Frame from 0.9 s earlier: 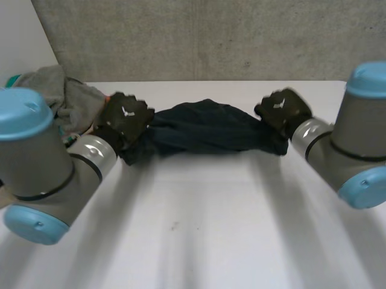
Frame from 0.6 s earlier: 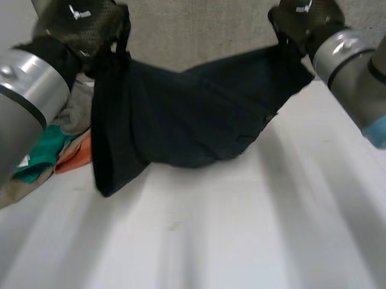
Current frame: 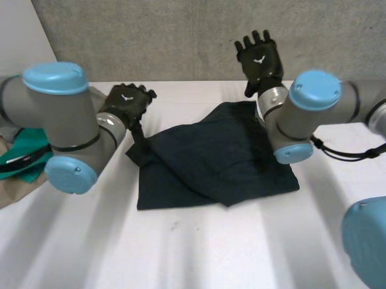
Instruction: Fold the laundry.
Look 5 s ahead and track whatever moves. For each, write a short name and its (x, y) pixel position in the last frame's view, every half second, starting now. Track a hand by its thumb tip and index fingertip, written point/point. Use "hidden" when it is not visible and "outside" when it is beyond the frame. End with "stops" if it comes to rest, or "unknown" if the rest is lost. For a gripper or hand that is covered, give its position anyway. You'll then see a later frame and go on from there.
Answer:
dark navy shorts: (215, 159) (215, 159) (210, 151) (217, 164) (217, 164) (211, 157) (216, 163) (212, 156) (228, 146) (221, 111) (198, 76)
left robot hand: (141, 145)/(154, 96) (144, 198)/(163, 155) (151, 195)/(169, 155) (149, 176)/(165, 146) (142, 188)/(159, 154) (147, 183)/(163, 146) (147, 182)/(161, 147) (148, 187)/(162, 152) (169, 189)/(180, 164) (148, 79)/(157, 60) (128, 43)/(139, 25)
right robot hand: (249, 95)/(237, 43) (273, 187)/(251, 155) (264, 136)/(248, 114) (280, 160)/(261, 132) (254, 193)/(235, 160) (258, 145)/(241, 125) (262, 194)/(242, 160) (258, 150)/(242, 126) (256, 115)/(242, 97) (278, 69)/(266, 50) (281, 60)/(271, 41)

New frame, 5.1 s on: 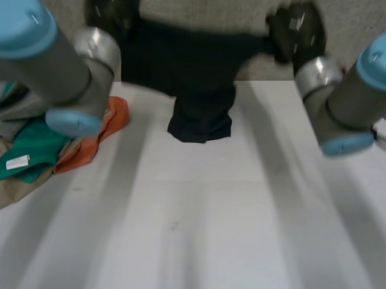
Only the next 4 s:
dark navy shorts: (193, 69) (209, 102) (206, 59) (202, 15) (212, 140) (217, 197) stops
left robot hand: (125, 41)/(136, 23) (147, 138)/(158, 119) outside outside (138, 188)/(155, 167) (133, 198)/(160, 166) (137, 186)/(158, 160) (141, 174)/(156, 154) (145, 161)/(154, 149)
right robot hand: (280, 60)/(270, 41) (279, 162)/(265, 142) outside outside (282, 181)/(265, 163) (311, 232)/(282, 212) (306, 229)/(278, 208) (301, 226)/(273, 204) (296, 223)/(269, 200)

